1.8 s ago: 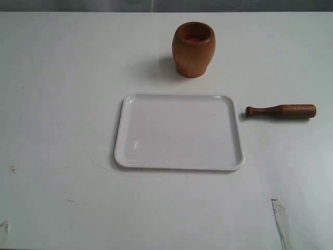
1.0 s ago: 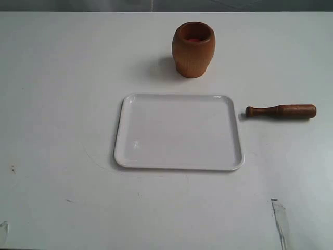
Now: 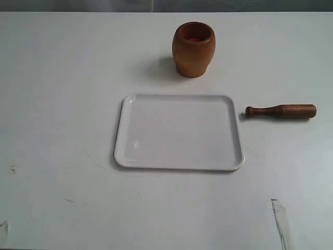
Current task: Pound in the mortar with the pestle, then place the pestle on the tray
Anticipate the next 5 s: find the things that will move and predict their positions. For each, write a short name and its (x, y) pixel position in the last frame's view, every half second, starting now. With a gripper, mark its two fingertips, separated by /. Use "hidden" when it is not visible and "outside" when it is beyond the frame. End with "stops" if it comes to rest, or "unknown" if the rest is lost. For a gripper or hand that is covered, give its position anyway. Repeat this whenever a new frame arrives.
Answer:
brown wooden pestle: (281, 111) (281, 111) (281, 111) (281, 111) (281, 111) (281, 111) (281, 111) (282, 107) (283, 59) (283, 30) hidden
robot's right gripper: outside outside (269, 55)/(269, 55) (259, 93)/(268, 77) (253, 92)/(264, 78) (263, 122)/(269, 106) (259, 116)/(265, 99) (259, 120)/(261, 114) (257, 106)/(260, 98) outside outside

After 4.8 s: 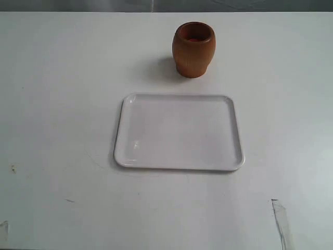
brown wooden pestle: hidden (204, 5) hidden (195, 1) hidden hidden (197, 19) hidden hidden hidden hidden
robot's right gripper: outside outside outside outside outside (189, 7)/(197, 5) outside outside outside outside outside

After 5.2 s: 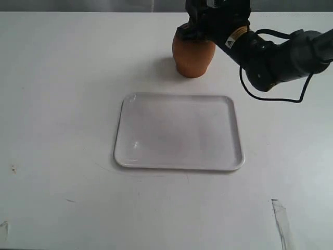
brown wooden pestle: hidden hidden hidden (194, 57) (190, 79) (185, 108) (187, 120) (187, 125) stops
robot's right gripper: (187, 7)/(196, 4) outside outside outside (167, 91)/(173, 83) (164, 96)/(170, 89) (167, 112)/(173, 106) (168, 115)/(175, 109) (164, 112)/(177, 103) (183, 25)/(183, 25) outside

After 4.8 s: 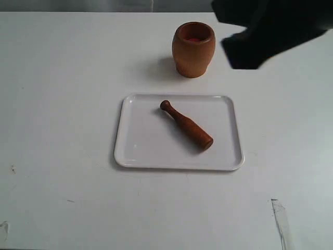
robot's right gripper: (218, 5)/(218, 5) outside (320, 165)/(320, 165) (318, 142)/(318, 142) outside outside outside outside outside stops

